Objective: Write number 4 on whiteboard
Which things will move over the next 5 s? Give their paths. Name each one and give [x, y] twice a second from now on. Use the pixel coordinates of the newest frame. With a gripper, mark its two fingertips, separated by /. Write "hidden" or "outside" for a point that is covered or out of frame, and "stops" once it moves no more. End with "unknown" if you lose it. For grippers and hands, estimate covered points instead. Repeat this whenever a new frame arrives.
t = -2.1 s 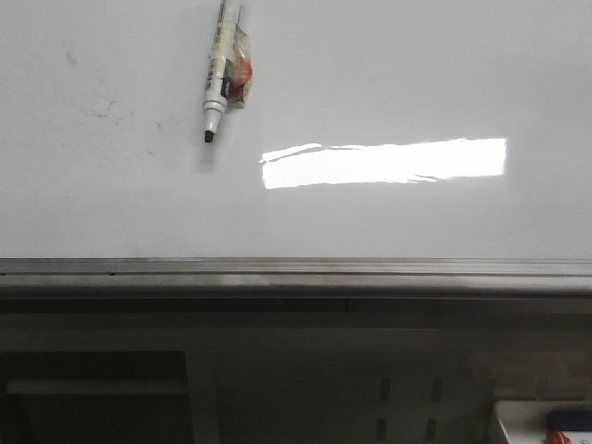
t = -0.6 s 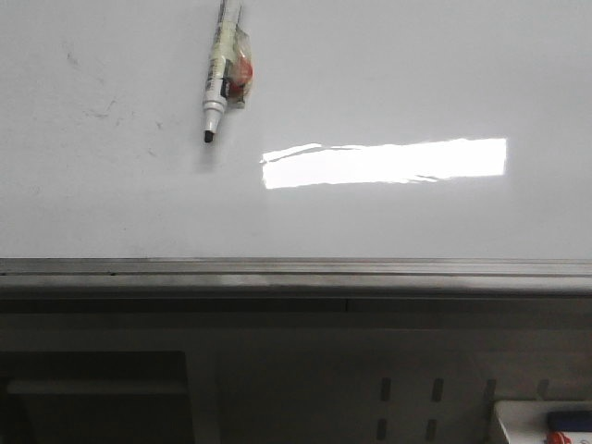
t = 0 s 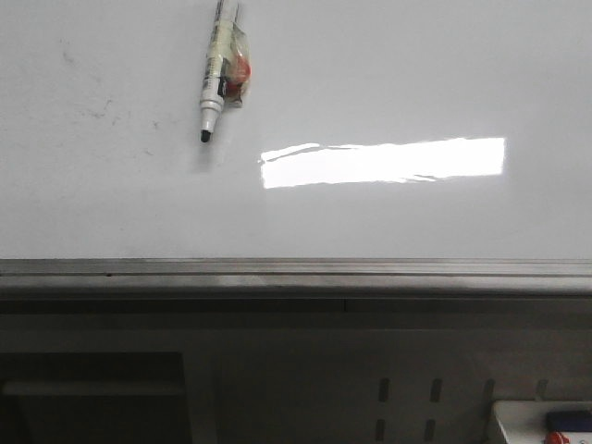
white marker with taped red magnet: [225, 55] [225, 55] [225, 55] [225, 55] [225, 55] [187, 55] [149, 55] [168, 86] [228, 161] [247, 190] [244, 182]
left gripper: outside outside outside [173, 68]/[118, 87] [245, 116]/[205, 125] [158, 141]/[141, 125] [70, 166]/[77, 125] [50, 218]/[76, 165] [97, 286]/[121, 226] [120, 299]/[140, 240] [128, 279]/[145, 225]
right gripper: outside outside outside outside outside outside outside outside [442, 32]/[490, 14] [432, 43]/[481, 25] [422, 54]/[472, 37]

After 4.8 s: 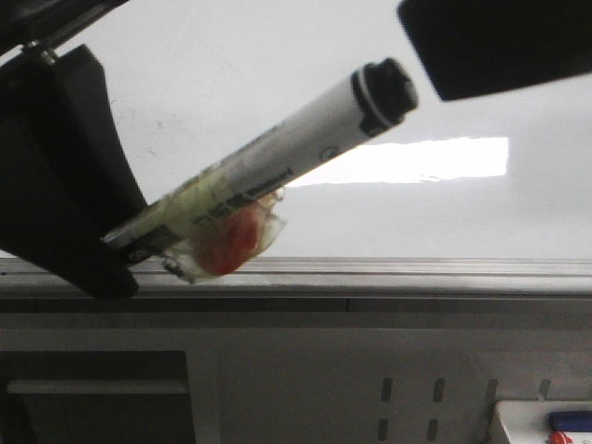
white marker with taped red magnet: [242, 189] [246, 173] [253, 138] [263, 115] [284, 90] [293, 80] [311, 74] [414, 26] [514, 1] [558, 1] [515, 4]
left gripper: [124, 285]/[141, 231] [135, 269]/[153, 215] [151, 241]/[165, 190] [165, 216]/[178, 167] [189, 203]/[200, 149] [196, 206]/[208, 147] [191, 216]/[205, 155] outside outside outside outside
right gripper: [422, 54]/[472, 37] outside outside outside [204, 83]/[324, 46] [215, 80]/[316, 49] [253, 76]/[305, 60] outside outside outside outside

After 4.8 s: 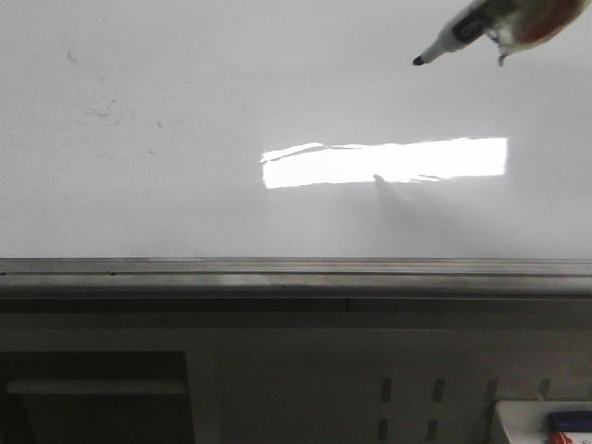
white marker with taped red magnet: [535, 2] [486, 6] [438, 11] [424, 24] [397, 46] [325, 90] [418, 72] [490, 51] [450, 30] [431, 36] [422, 71]
right gripper: outside outside outside [421, 9]/[444, 6] [395, 21]/[420, 16] [314, 69]/[345, 64] [413, 44]/[440, 40] [492, 17]/[518, 14] [441, 5]/[467, 2] [423, 9]/[449, 6] [415, 41]/[443, 36]

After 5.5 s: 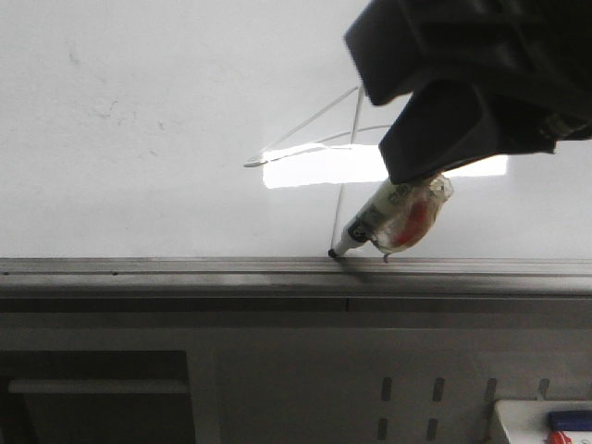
white marker with taped red magnet: [408, 194] hidden [227, 0] [201, 0] [174, 0] [171, 0] [171, 0] [174, 0] [176, 0] [177, 25] [180, 66]

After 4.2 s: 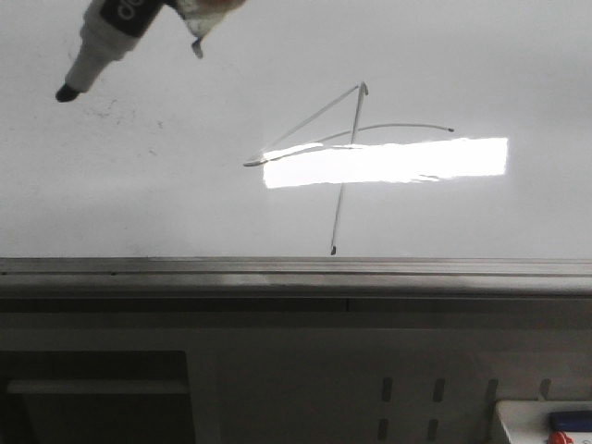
white marker with taped red magnet: [176, 0] [179, 41] [181, 83] [160, 100] [149, 77] [158, 70] [162, 68] stops
left gripper: outside outside outside [175, 103]/[144, 106] [164, 77]/[135, 82] [172, 72]/[142, 76] [182, 75]/[147, 80] [196, 82]/[152, 88] [181, 49]/[91, 64] outside outside

